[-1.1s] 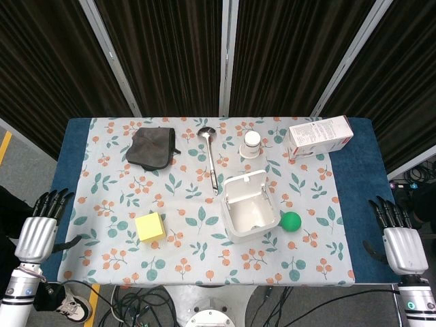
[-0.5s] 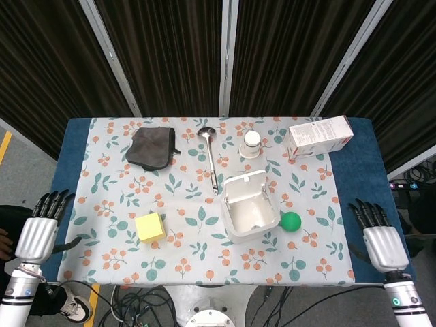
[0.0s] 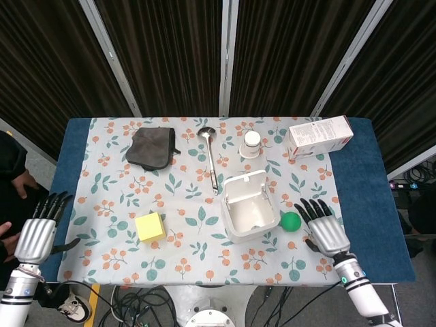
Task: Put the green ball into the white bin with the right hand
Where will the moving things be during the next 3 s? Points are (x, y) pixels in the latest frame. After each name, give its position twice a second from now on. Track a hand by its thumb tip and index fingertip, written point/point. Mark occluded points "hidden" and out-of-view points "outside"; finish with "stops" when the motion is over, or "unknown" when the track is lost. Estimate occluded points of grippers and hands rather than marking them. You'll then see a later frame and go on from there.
green ball: (291, 221) (291, 221) (292, 223) (315, 206) (296, 203) (262, 209) (245, 216)
right robot hand: (306, 240)/(294, 204) (295, 236)/(283, 204) (296, 233)/(286, 211) (317, 217)/(311, 193) (299, 215)/(289, 189) (272, 220)/(258, 193) (276, 224)/(264, 187)

